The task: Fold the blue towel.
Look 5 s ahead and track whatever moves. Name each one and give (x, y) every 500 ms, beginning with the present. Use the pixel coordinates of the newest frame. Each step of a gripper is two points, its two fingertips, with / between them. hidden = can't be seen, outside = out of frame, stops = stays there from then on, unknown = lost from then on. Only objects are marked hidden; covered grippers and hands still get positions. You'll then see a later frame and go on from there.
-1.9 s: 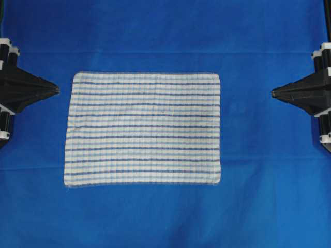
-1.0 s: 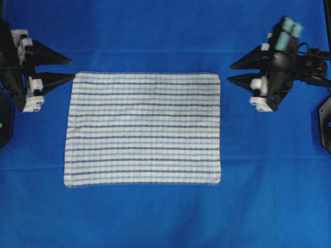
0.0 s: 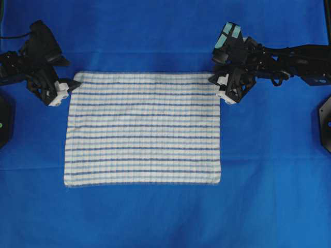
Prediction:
blue and white striped towel: (144, 129) (144, 129) (144, 128) (144, 132) (143, 141) (143, 150) (143, 154) stops
robot's left gripper: (70, 63)/(81, 86) (77, 75)/(78, 77) (75, 73)/(76, 74) (73, 81)/(73, 83) (69, 115)/(69, 117) (62, 150)/(62, 152) (63, 159)/(62, 161) (65, 146)/(61, 175) (69, 124)/(69, 152) (73, 120)/(76, 147) (75, 123)/(77, 135)
robot's right gripper: (209, 85)/(218, 65) (211, 80)/(215, 71) (209, 77)/(213, 68) (209, 81)/(212, 71) (211, 117)/(213, 106) (215, 152)/(216, 141) (216, 158)/(217, 147) (215, 167)/(216, 138) (210, 136)/(216, 109) (212, 137)/(219, 112) (213, 137)/(218, 117)

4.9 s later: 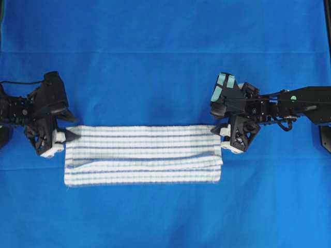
blue and white striped towel: (143, 154) (143, 154) (144, 150) (143, 135) (142, 119) (155, 102) (175, 93) (178, 94) (191, 101) (204, 108) (184, 107)
robot's left gripper: (75, 120)/(79, 139) (75, 129)/(75, 131) (77, 126)/(78, 128) (59, 117)/(59, 120) (61, 117)/(61, 119) (93, 139)/(93, 142) (147, 170)/(146, 173) (179, 179)/(178, 183) (224, 184)/(223, 188) (201, 180)/(201, 183) (170, 175)/(169, 178)
robot's right gripper: (212, 138)/(219, 113) (214, 135)/(216, 125) (214, 126)/(217, 115) (226, 112)/(228, 100) (222, 106)/(224, 93) (212, 63)/(217, 52) (200, 27)/(206, 17) (184, 15)/(191, 4) (218, 22)/(225, 12) (197, 28)/(204, 19) (174, 28)/(180, 18)

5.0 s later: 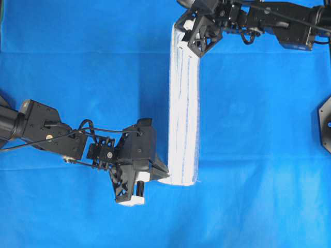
blue and white striped towel: (184, 107) (177, 105) (174, 106) (171, 108) (169, 109) (169, 109) (169, 109) (169, 109) (169, 106) (169, 99) (170, 100)
robot's left gripper: (170, 175)/(169, 178) (171, 162)/(169, 190) (159, 129)/(157, 160) (126, 69)/(129, 100) (110, 67)/(113, 98) (140, 33)/(151, 62) (151, 25)/(165, 50) (155, 33)/(163, 47) (158, 42)/(160, 44) (155, 30)/(156, 32) (153, 32)/(155, 34)
robot's right gripper: (174, 28)/(180, 18) (170, 35)/(184, 10) (181, 44)/(193, 16) (214, 84)/(220, 52) (218, 92)/(223, 60) (203, 53)/(217, 28) (194, 51)/(209, 29) (193, 49)/(203, 35) (194, 47)/(199, 39) (192, 33)/(197, 25) (193, 37)/(198, 28)

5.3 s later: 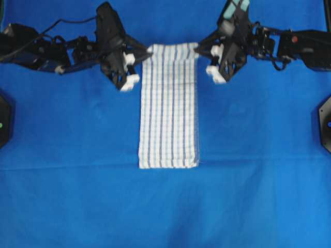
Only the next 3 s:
blue and white striped towel: (170, 106) (169, 123) (169, 129) stops
robot's left gripper: (152, 54)/(153, 57) (147, 107)/(148, 110) (146, 135)/(146, 139) (146, 142)/(146, 146) (147, 143)/(146, 148) (141, 131)/(138, 161) (97, 115)/(90, 150)
robot's right gripper: (195, 56)/(200, 46) (198, 110)/(201, 99) (199, 127)/(200, 116) (197, 137)/(198, 126) (196, 145)/(198, 125) (198, 160)/(199, 129) (237, 140)/(235, 103)

